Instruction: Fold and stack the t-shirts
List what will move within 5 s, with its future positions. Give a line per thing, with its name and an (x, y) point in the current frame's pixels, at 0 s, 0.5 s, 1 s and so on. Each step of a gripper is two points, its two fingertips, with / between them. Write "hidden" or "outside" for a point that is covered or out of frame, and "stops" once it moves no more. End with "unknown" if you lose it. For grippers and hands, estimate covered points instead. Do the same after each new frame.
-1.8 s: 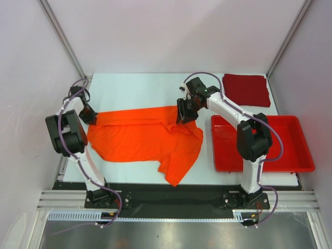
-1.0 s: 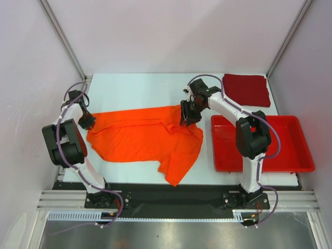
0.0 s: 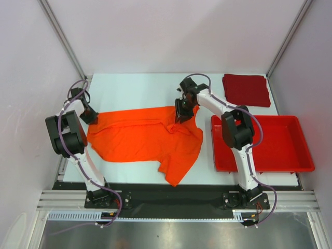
orange t-shirt: (151, 138) (151, 138) (151, 138) (151, 138) (151, 138) (151, 137) (151, 137) (151, 136) (150, 126) stops
robot's left gripper: (96, 123)/(96, 123) (98, 122)/(98, 122) (97, 122)/(97, 122) (96, 121)/(96, 121) (98, 122)/(99, 122) (97, 119)/(98, 119) (96, 117)/(97, 117) (96, 115)/(96, 115) (95, 103)/(97, 102) (83, 103)/(94, 94) (88, 125)/(91, 122)
robot's right gripper: (176, 122)/(180, 123) (172, 121)/(176, 121) (171, 130)/(175, 130) (170, 136)/(174, 136) (187, 110)/(191, 110) (188, 102)/(191, 102) (195, 108)/(198, 108) (194, 107)/(198, 107) (194, 97)/(201, 97) (192, 75)/(207, 76) (173, 119)/(185, 116)

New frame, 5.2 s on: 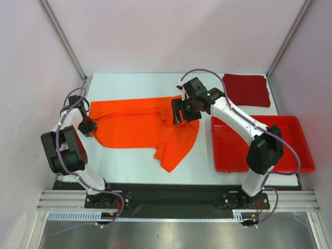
robot's left gripper: (91, 136)/(94, 134) (89, 140)/(92, 138) (88, 137)/(91, 134) (89, 137)/(92, 134) (86, 137)/(86, 137) (85, 150)/(85, 150) (81, 149)/(81, 149) (81, 148)/(81, 148) (80, 148)/(80, 148) (79, 150)/(79, 150) (77, 149)/(77, 149)
robot's right gripper: (174, 124)/(186, 121) (177, 124)/(189, 122) (177, 124)/(189, 122) (177, 124)/(189, 122) (172, 138)/(183, 135) (170, 157)/(178, 153) (168, 171)/(173, 166) (168, 172)/(173, 168) (174, 168)/(174, 168) (185, 166)/(185, 166) (190, 161)/(190, 161)

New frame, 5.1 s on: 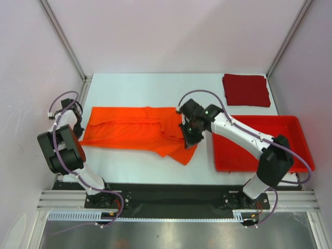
orange t-shirt: (145, 130) (147, 127) (147, 125) (147, 125) stops
robot's left gripper: (74, 142)/(74, 142) (77, 125)/(77, 125) (83, 120)/(83, 120) (85, 120)/(85, 120) (87, 120)/(87, 120) (89, 120)/(89, 120) (89, 120)/(89, 120) (84, 119)/(93, 114) (86, 126)/(93, 122) (91, 129)/(94, 127) (90, 130)/(93, 128)
robot's right gripper: (187, 148)/(187, 148) (185, 124)/(185, 124) (188, 118)/(188, 118) (189, 115)/(189, 115) (193, 116)/(193, 116) (192, 113)/(192, 113) (192, 114)/(192, 114) (188, 110)/(197, 111) (190, 132)/(198, 131) (187, 138)/(192, 139) (189, 140)/(190, 140)

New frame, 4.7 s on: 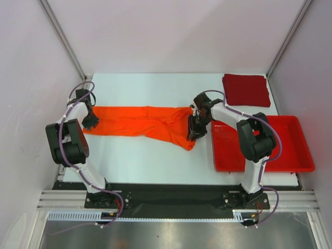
robot's right gripper: (188, 140)/(191, 140) (191, 136)/(191, 136) (194, 128)/(194, 128) (192, 124)/(199, 125) (194, 139)/(196, 139) (193, 137)/(199, 140) (193, 135)/(201, 139) (192, 137)/(200, 140) (192, 139)/(198, 140) (199, 143)/(199, 143) (202, 141)/(202, 141)

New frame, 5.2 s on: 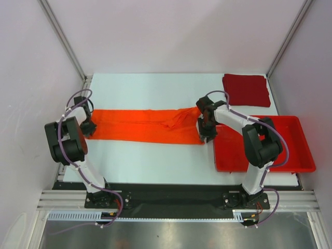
robot's left gripper: (88, 137)/(90, 136) (77, 135)/(84, 129) (84, 133)/(90, 127) (85, 132)/(91, 127) (85, 132)/(91, 127) (86, 132)/(92, 127) (87, 132)/(93, 126) stops
robot's right gripper: (203, 141)/(207, 141) (189, 122)/(198, 122) (171, 126)/(178, 127) (169, 125)/(172, 126) (163, 116)/(163, 116) (160, 112)/(166, 113) (189, 104)/(192, 105) (185, 111)/(189, 112) (185, 112)/(185, 112) (183, 108)/(183, 108) (182, 103)/(182, 103)

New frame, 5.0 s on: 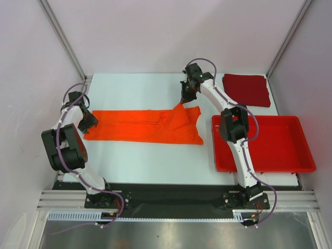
robot's left gripper: (89, 132)/(95, 127) (89, 132)/(95, 127) (92, 131)/(98, 126) (96, 129)/(102, 125) (96, 130)/(103, 125) (97, 131)/(103, 127) (97, 132)/(103, 127) (97, 132)/(103, 128) (97, 133)/(104, 128) (98, 132)/(105, 128) (146, 120)/(146, 120)
robot's right gripper: (181, 103)/(181, 103) (179, 100)/(179, 100) (182, 104)/(189, 105) (162, 109)/(169, 107) (161, 112)/(166, 111) (160, 113)/(164, 113) (161, 115)/(163, 115) (160, 113)/(160, 113) (155, 112)/(155, 112) (159, 115)/(166, 114) (190, 128)/(193, 127)

